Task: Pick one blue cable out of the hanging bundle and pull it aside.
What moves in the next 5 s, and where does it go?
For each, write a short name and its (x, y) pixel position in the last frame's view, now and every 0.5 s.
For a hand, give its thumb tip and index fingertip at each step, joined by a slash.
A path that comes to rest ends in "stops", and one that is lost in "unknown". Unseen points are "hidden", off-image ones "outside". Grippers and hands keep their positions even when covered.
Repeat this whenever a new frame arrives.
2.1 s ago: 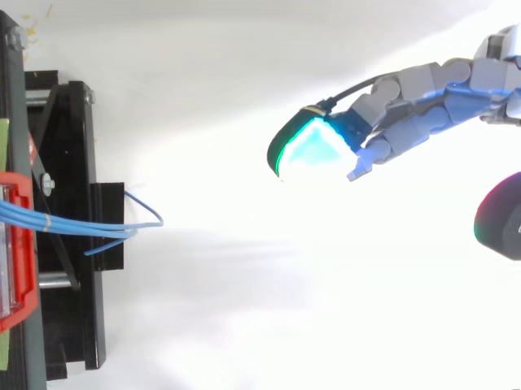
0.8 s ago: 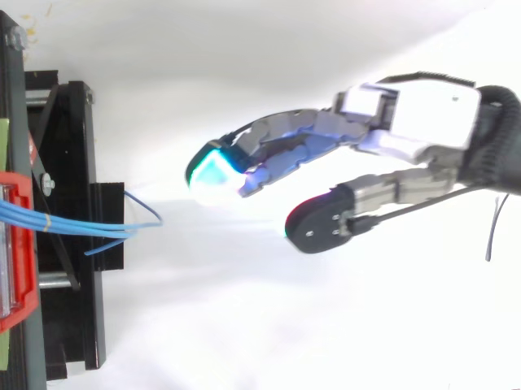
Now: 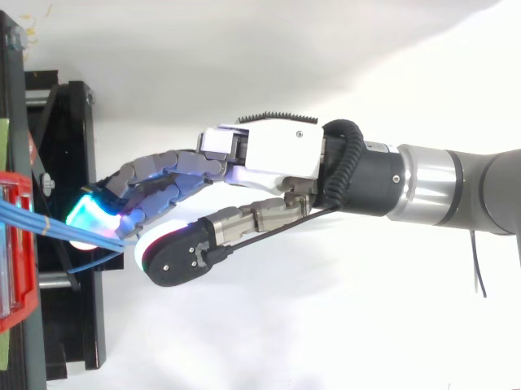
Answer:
single blue cable: (88, 233) (90, 234) (87, 242) (84, 251) (88, 256) (93, 257) (96, 257) (94, 254) (95, 242) (98, 223) (101, 206)
blue cable bundle: (78, 236) (80, 236) (78, 245) (76, 254) (80, 259) (85, 259) (87, 260) (86, 260) (87, 253) (91, 236) (95, 221)
robot hand: (139, 258)/(78, 239) (134, 257)/(80, 243) (119, 274)/(74, 261) (104, 291)/(68, 279) (109, 302)/(75, 288) (115, 308)/(85, 292) (112, 311)/(90, 296) (103, 306)/(86, 297) (94, 288)/(84, 287) (86, 275)/(83, 263) (91, 272)/(81, 245)

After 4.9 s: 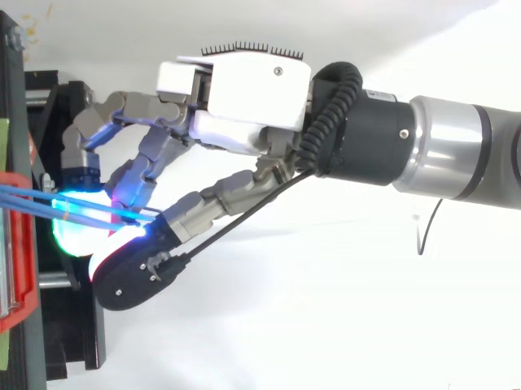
single blue cable: (101, 208) (103, 199) (105, 191) (107, 186) (109, 183) (110, 180) (110, 177) (110, 175) (111, 173) stops
blue cable bundle: (94, 223) (98, 214) (102, 208) (102, 206) (106, 206) (111, 208) (115, 213) (119, 219) (122, 222) (122, 218) (122, 214)
robot hand: (94, 278)/(80, 248) (80, 248)/(86, 235) (77, 228)/(94, 224) (118, 249)/(110, 225) (109, 229)/(115, 222) (98, 210)/(118, 219) (98, 205)/(115, 218) (97, 199)/(112, 216) (97, 198)/(110, 215) (100, 206)/(114, 214) (99, 200)/(116, 213)

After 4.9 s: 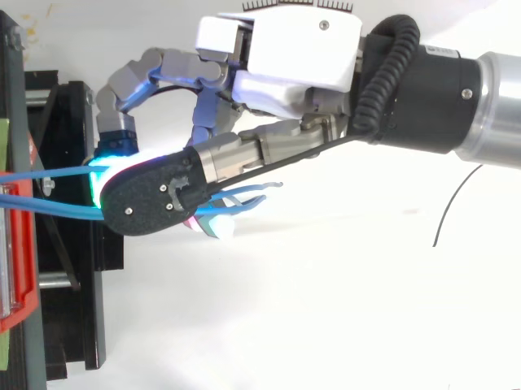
single blue cable: (111, 169) (111, 169) (111, 168) (111, 171) (114, 167) (116, 165) (117, 167) (117, 168) (118, 168) (128, 180) (137, 188)
blue cable bundle: (122, 214) (121, 211) (119, 211) (116, 210) (118, 209) (122, 209) (126, 209) (126, 209) (119, 210) (96, 217) (77, 220)
robot hand: (99, 199)/(116, 213) (99, 205)/(117, 211) (92, 191)/(117, 211) (95, 195)/(118, 210) (115, 209)/(127, 206) (125, 209)/(135, 204) (123, 199)/(138, 203) (125, 201)/(139, 205) (127, 201)/(139, 204) (150, 213)/(158, 211) (187, 221)/(188, 217)

